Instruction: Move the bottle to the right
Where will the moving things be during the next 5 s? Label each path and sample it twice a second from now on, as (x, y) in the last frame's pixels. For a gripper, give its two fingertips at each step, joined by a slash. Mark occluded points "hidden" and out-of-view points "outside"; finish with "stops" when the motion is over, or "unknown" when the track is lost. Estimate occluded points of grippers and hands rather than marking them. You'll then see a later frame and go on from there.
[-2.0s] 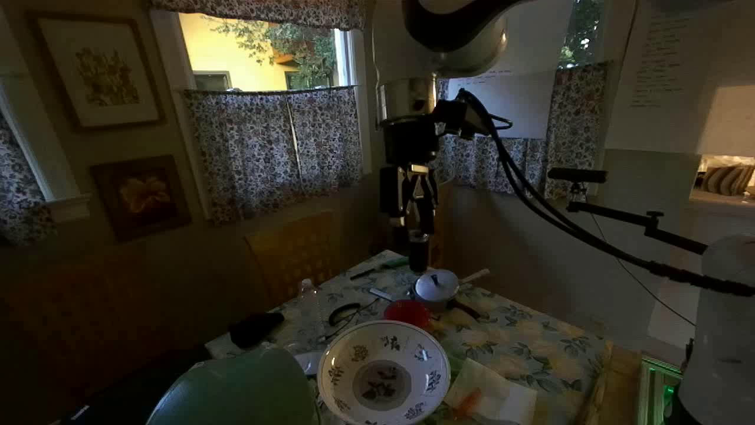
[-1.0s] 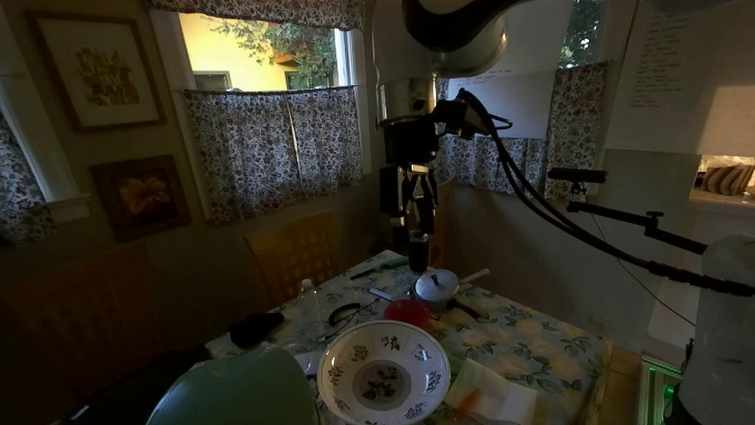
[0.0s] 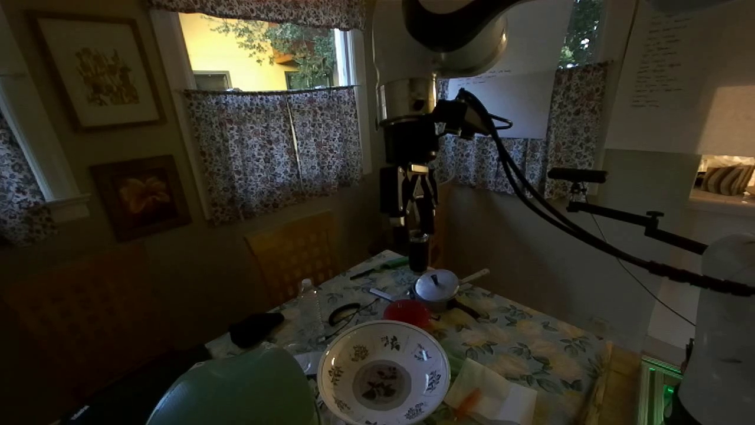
gripper: (427, 232)/(403, 242) (427, 232)/(403, 242) (406, 235)/(379, 243) (385, 244)/(355, 250) (384, 241)/(355, 247) (374, 240)/(346, 250) (363, 243)/(336, 256) (363, 243)/(336, 255) (348, 248)/(324, 260) (327, 253)/(306, 267) (317, 264)/(297, 279)

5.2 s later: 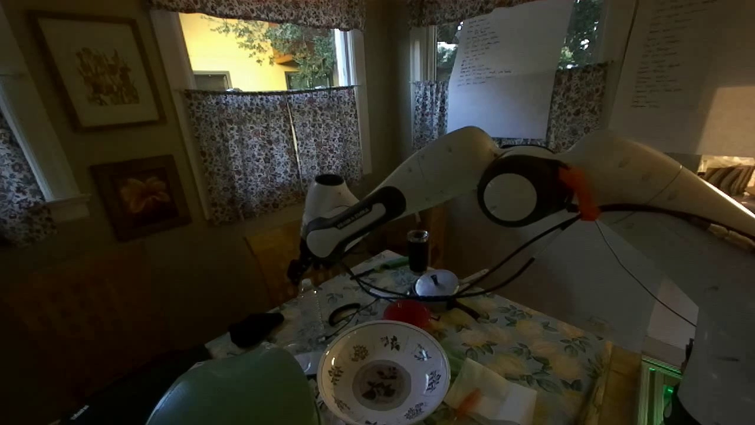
clear plastic bottle: (310, 312) (311, 312) (311, 312) (308, 297) (304, 280) (311, 271) (331, 271) (349, 277) (367, 274) (380, 269) (393, 273)
gripper: (316, 268)/(296, 283) (316, 274)/(302, 285) (310, 280)/(304, 285) (306, 275)/(299, 280) (299, 251)/(292, 256) (307, 235)/(301, 240) (325, 233)/(318, 238) (335, 239)/(328, 244) (357, 239)/(351, 244) (368, 232)/(362, 237) (381, 238)/(376, 243)

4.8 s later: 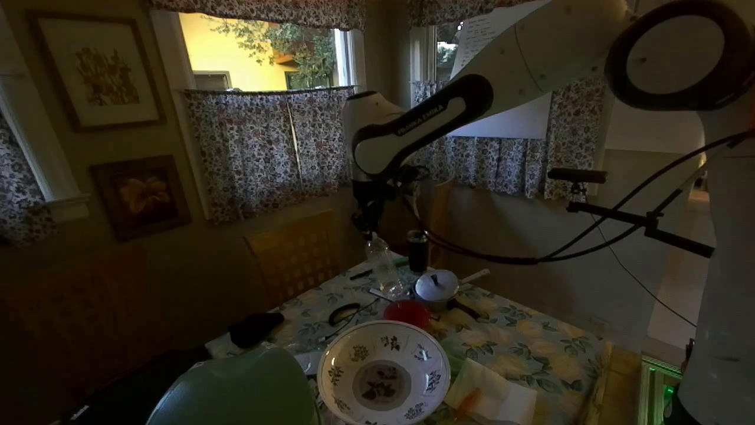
clear plastic bottle: (383, 267) (407, 283) (436, 294) (447, 293) (448, 294) (450, 299) (447, 304) stops
gripper: (374, 232)/(369, 238) (401, 249)/(396, 255) (433, 259)/(428, 264) (446, 260)/(440, 264) (446, 261)/(440, 266) (449, 266)/(443, 271) (448, 271)/(443, 276) (445, 273)/(435, 281) (451, 249)/(433, 262) (467, 252)/(444, 268) (461, 266)/(436, 279)

